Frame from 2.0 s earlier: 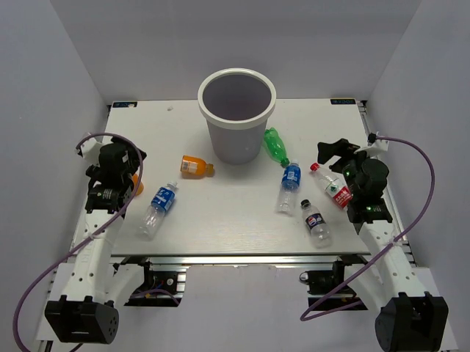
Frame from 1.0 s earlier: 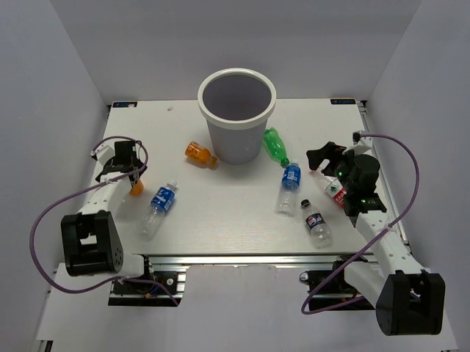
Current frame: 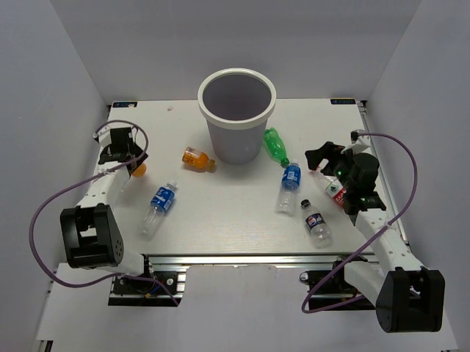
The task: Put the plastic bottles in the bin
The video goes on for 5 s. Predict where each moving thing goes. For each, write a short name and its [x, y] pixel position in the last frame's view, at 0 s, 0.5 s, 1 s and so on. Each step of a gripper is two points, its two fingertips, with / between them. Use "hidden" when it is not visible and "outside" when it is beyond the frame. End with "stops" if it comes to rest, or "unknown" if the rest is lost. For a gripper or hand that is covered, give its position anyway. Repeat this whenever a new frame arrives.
orange juice bottle: [136, 164] [198, 70] hidden hidden [239, 117] hidden hidden hidden hidden hidden hidden
blue-label water bottle: [289, 188] [289, 188] [289, 188] [290, 188] [292, 184] [291, 146] [266, 54] hidden [237, 121] stops
blue-label water bottle: [158, 210] [158, 210] [158, 210] [158, 210] [158, 210] [158, 210] [158, 210] [158, 210] [167, 216] [179, 219] [186, 188]
robot's left gripper: [126, 169]/[140, 157] [190, 73]/[206, 69] [222, 73]/[245, 72] [157, 95]/[183, 87] [133, 166]/[153, 149] [132, 170]/[152, 154] [144, 174]/[164, 161] [148, 185]/[169, 173] [156, 208]/[176, 196] [170, 209]/[186, 200] [179, 200]/[191, 193]
robot's right gripper: [307, 151]/[326, 154] [302, 153]/[321, 154] [294, 157]/[314, 160] [282, 173]/[302, 177] [285, 180]/[300, 184] [292, 153]/[304, 155] [250, 52]/[262, 48] [227, 85]/[245, 79] [278, 103]/[300, 100] [289, 130]/[309, 133] [302, 144]/[323, 150]

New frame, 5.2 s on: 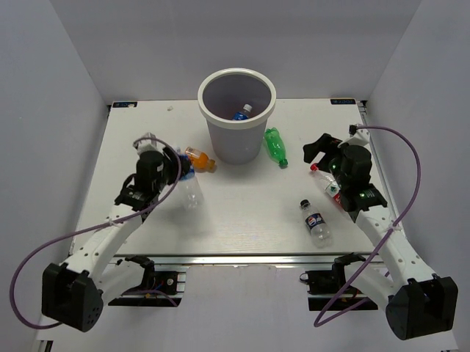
blue-label water bottle: [187, 178] [206, 98] [242, 90] [240, 117] stops
green bottle: [276, 147] [276, 147] [276, 147] [276, 147] [272, 147] [282, 122] [269, 103] [230, 107] [218, 109] stops
robot's left gripper: [177, 168]/[189, 161] [199, 65]/[212, 61] [224, 54]/[244, 48] [174, 91]/[198, 83] [150, 163]/[171, 150] [148, 169]/[169, 155] [151, 174]/[172, 161] [153, 174]/[174, 162] [154, 173]/[175, 161] [162, 158]/[182, 146] [157, 158]/[176, 146]
robot's right gripper: [305, 146]/[325, 152] [310, 147]/[330, 153] [298, 155]/[319, 154] [280, 140]/[297, 139] [263, 146]/[279, 146] [276, 138]/[291, 139] [262, 75]/[279, 73] [231, 89]/[254, 82] [290, 107]/[316, 104] [323, 171]/[347, 171] [323, 184]/[345, 181]

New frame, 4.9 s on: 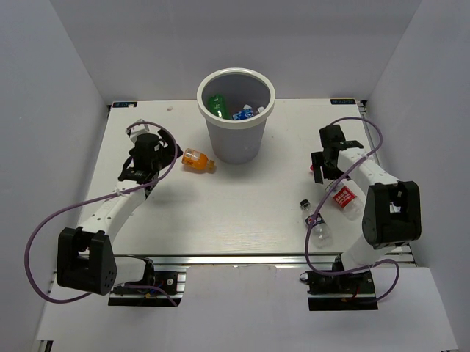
green bottle: [218, 109] [218, 109] [218, 109] [218, 109] [216, 109] [215, 109] [222, 121] hidden hidden hidden hidden
red-label clear bottle: [339, 191] [332, 177] [312, 121] [250, 78] [227, 104] [233, 118] [245, 122] stops
orange juice bottle: [198, 161] [198, 161] [198, 161] [198, 161] [198, 161] [198, 161] [198, 162] [200, 160] [185, 128] [214, 86] [234, 102]
robot's left gripper: [158, 158]/[178, 146] [155, 159]/[175, 147] [154, 160]/[174, 147] [155, 160]/[174, 148] [157, 162]/[177, 150] [171, 163]/[189, 151] [185, 172]/[201, 159] [190, 162]/[202, 150] [173, 137]/[187, 125] [202, 72]/[220, 67] [212, 69]/[236, 66]
robot's right gripper: [323, 182]/[347, 179] [322, 183]/[337, 182] [306, 126]/[318, 124] [239, 74]/[249, 63] [223, 86]/[239, 73] [273, 104]/[294, 92] [308, 139]/[330, 140] [311, 141]/[333, 143] [312, 144]/[334, 147] [309, 147]/[330, 150] [306, 163]/[326, 170]

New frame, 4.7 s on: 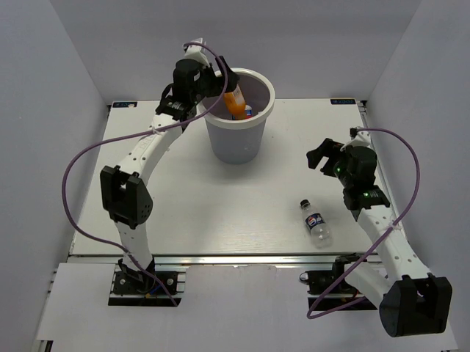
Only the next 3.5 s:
Pepsi bottle with black cap: [316, 223] [316, 223] [313, 222] [297, 169] [267, 90] [228, 85] [221, 103] [222, 114]
robot's left gripper: [217, 80]/[238, 76] [183, 80]/[207, 76] [139, 148]/[157, 133] [145, 167]/[161, 152] [146, 168]/[162, 153] [145, 168]/[162, 153] [139, 167]/[156, 152] [138, 171]/[154, 155]
robot's right gripper: [309, 152]/[329, 158] [300, 180]/[320, 187] [297, 212]/[316, 216] [279, 167]/[293, 166] [250, 56]/[263, 47] [233, 62]/[250, 54] [305, 96]/[328, 96] [319, 155]/[339, 163]

